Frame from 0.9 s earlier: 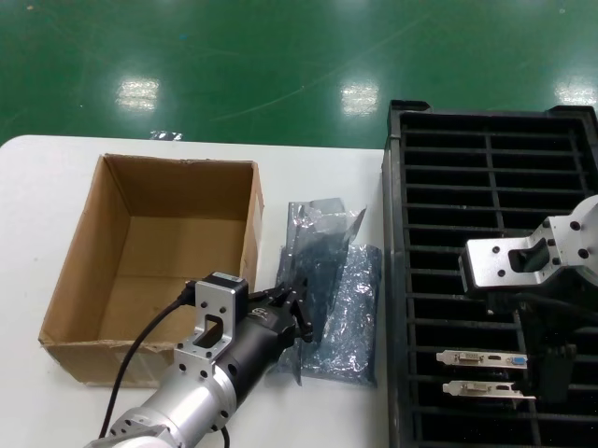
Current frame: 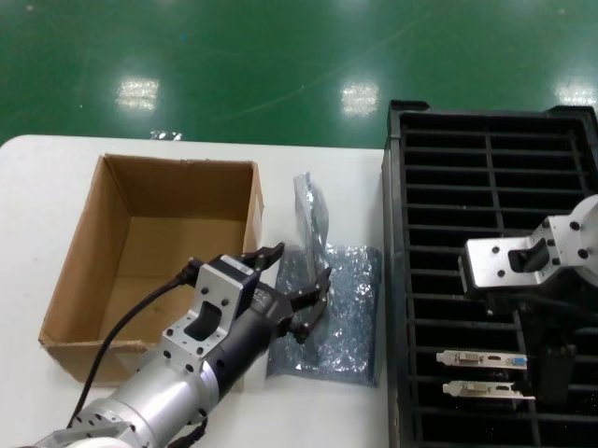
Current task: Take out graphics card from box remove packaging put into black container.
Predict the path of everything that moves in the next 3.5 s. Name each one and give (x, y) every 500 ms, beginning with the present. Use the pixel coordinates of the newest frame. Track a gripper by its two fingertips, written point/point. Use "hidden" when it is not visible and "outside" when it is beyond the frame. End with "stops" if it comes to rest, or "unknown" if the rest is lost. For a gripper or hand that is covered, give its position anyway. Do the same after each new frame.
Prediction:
crumpled translucent antistatic bag: (313, 259) (296, 251) stops
robot's left gripper: (286, 252)/(318, 270) (260, 193)/(319, 241) (143, 107)/(193, 194) (149, 123)/(214, 210) (152, 148)/(234, 224) (136, 178)/(232, 237) (110, 215)/(213, 252) (81, 260)/(182, 273)
robot's right gripper: (522, 388)/(496, 280) (522, 388)/(496, 280) (519, 389)/(493, 280) (399, 405)/(382, 295) (277, 383)/(287, 268) (245, 305)/(296, 203) (330, 238)/(413, 177) (476, 260)/(576, 242)

